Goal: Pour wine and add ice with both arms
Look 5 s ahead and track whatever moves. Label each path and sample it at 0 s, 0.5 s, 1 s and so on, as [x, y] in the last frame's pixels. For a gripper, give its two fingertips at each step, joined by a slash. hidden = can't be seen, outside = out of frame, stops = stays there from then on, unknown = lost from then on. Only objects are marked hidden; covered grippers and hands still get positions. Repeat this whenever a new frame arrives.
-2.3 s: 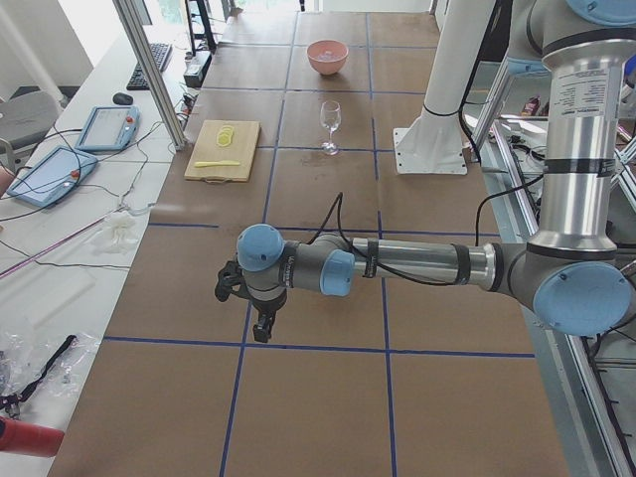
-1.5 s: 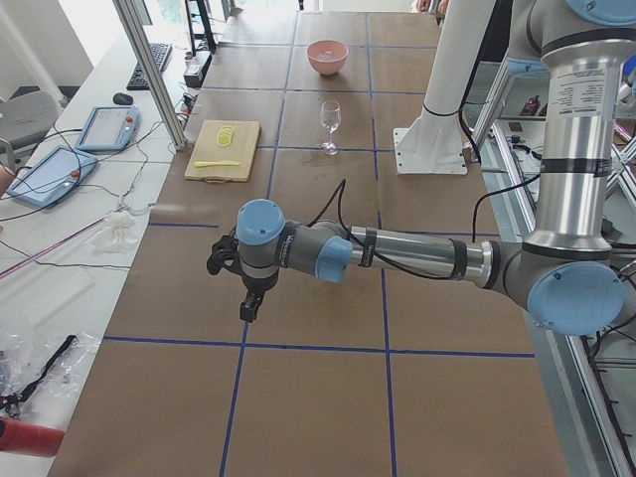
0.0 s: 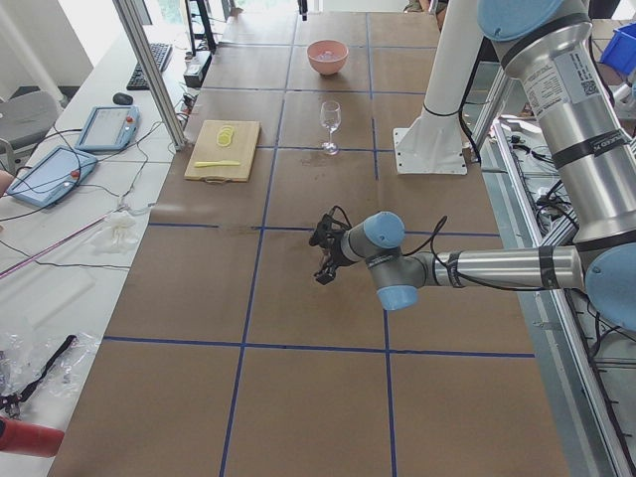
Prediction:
robot's left gripper: [317, 275]/[330, 250] [339, 274]/[353, 250] [345, 269]/[354, 245] [339, 267]/[347, 244] [327, 264]/[334, 243] [320, 266]/[325, 245] [315, 263]/[319, 246] [319, 262]/[323, 247] stops

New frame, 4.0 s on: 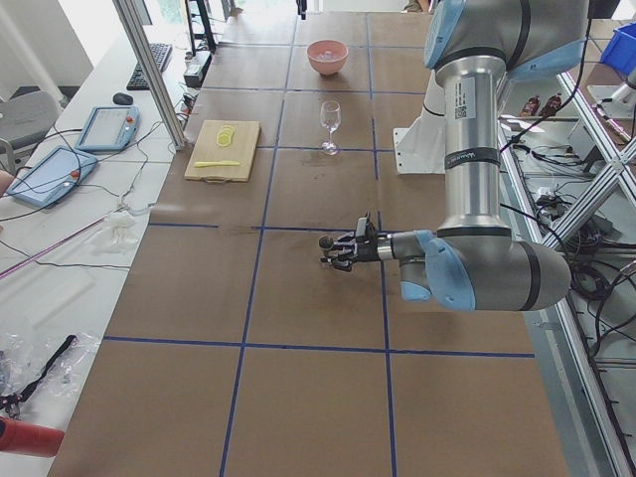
steel jigger: [326, 251] [326, 247] [326, 244] [326, 240] [329, 192] [328, 159] [326, 128] [326, 122] [325, 118] stops
robot's left gripper: [321, 259]/[324, 249] [321, 258]/[323, 247] [320, 257]/[322, 250] [321, 246]/[322, 242] [324, 198]/[326, 194] [323, 153]/[325, 149] [321, 129]/[323, 126] [322, 121]/[324, 120] [322, 120]/[325, 121] [322, 116]/[324, 118] [319, 114]/[321, 117]

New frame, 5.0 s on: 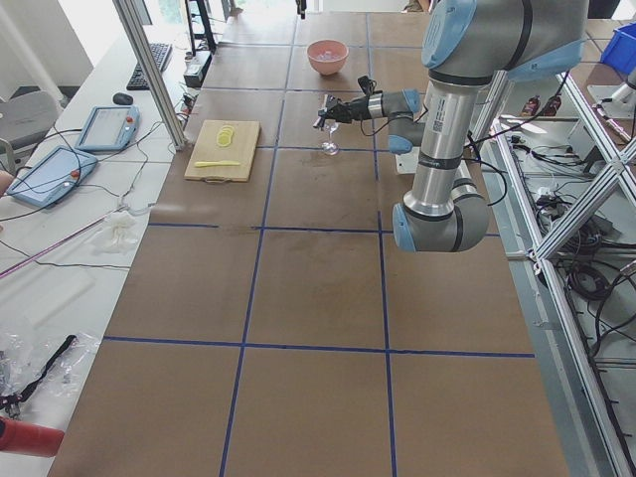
steel jigger: [324, 113] [323, 112] [323, 111] [322, 110] [321, 112] [320, 113] [321, 132] [323, 169] [325, 207] [324, 223] [322, 233]
robot's left gripper: [319, 115]/[321, 117] [316, 113]/[318, 117] [316, 111]/[318, 116] [316, 112]/[318, 117] [316, 105]/[318, 110] [315, 109]/[317, 111] [315, 128]/[317, 127] [317, 169]/[320, 166] [320, 213]/[323, 209] [320, 231]/[323, 227] [318, 239]/[320, 234]

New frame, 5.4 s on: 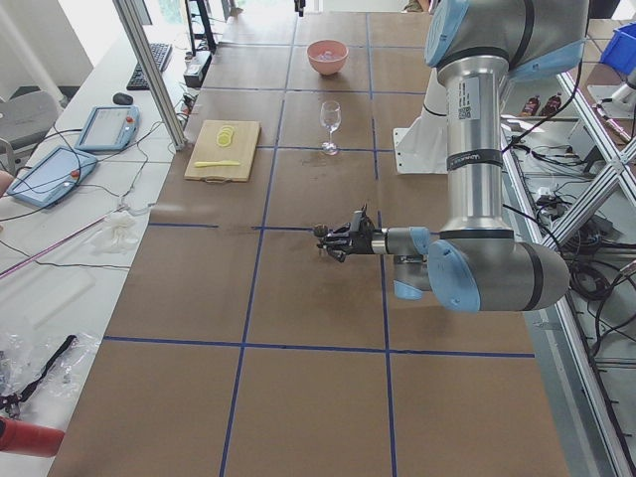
robot's left gripper: [317, 245]/[319, 240] [317, 246]/[319, 241] [317, 247]/[319, 242] [318, 249]/[319, 244] [317, 250]/[320, 243] [320, 258]/[325, 243] [334, 266]/[344, 250] [328, 281]/[343, 267] [287, 294]/[306, 280] [275, 301]/[297, 284] [275, 300]/[295, 281]
robot's right gripper: [303, 19]/[298, 14] [303, 19]/[299, 14] [303, 19]/[299, 14] [303, 19]/[299, 14] [303, 19]/[299, 14] [303, 19]/[299, 14] [302, 18]/[299, 13] [302, 20]/[300, 15] [313, 35]/[312, 29] [328, 48]/[327, 40] [330, 56]/[329, 47]

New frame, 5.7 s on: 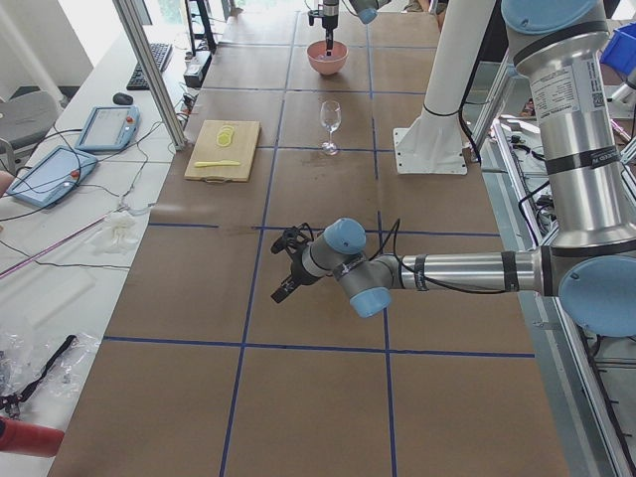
clear ice cube: [328, 56] [328, 56] [324, 53] [315, 51] [321, 74] [327, 96] [329, 108] [329, 118] [330, 124] stops
robot's left gripper: [274, 298]/[294, 278] [275, 298]/[295, 279] [275, 297]/[295, 277] [274, 292]/[294, 273] [274, 290]/[293, 269] [274, 288]/[293, 267] [274, 288]/[293, 266] [274, 288]/[293, 266] [274, 289]/[293, 267] [277, 288]/[296, 266] [268, 285]/[287, 262]
robot's right gripper: [330, 58]/[329, 52] [330, 58]/[330, 54] [329, 54]/[328, 52] [309, 46]/[310, 45] [301, 69]/[304, 69] [322, 100]/[326, 100] [329, 104]/[332, 103] [325, 102]/[334, 100] [321, 94]/[332, 90] [314, 77]/[321, 70] [305, 51]/[309, 42]

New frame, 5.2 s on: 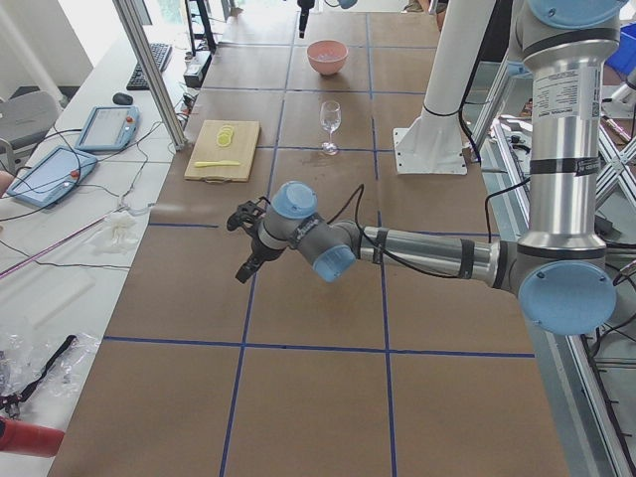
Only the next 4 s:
robot's left gripper: [243, 279]/[264, 258] [222, 267]/[244, 243] [258, 276]/[275, 248] [263, 301]/[282, 273] [282, 308]/[296, 278] [283, 318]/[297, 286] [271, 311]/[287, 280] stops
robot's right gripper: [303, 40]/[305, 30] [300, 22]/[300, 12] [303, 15]/[301, 6] [308, 14]/[305, 6] stops

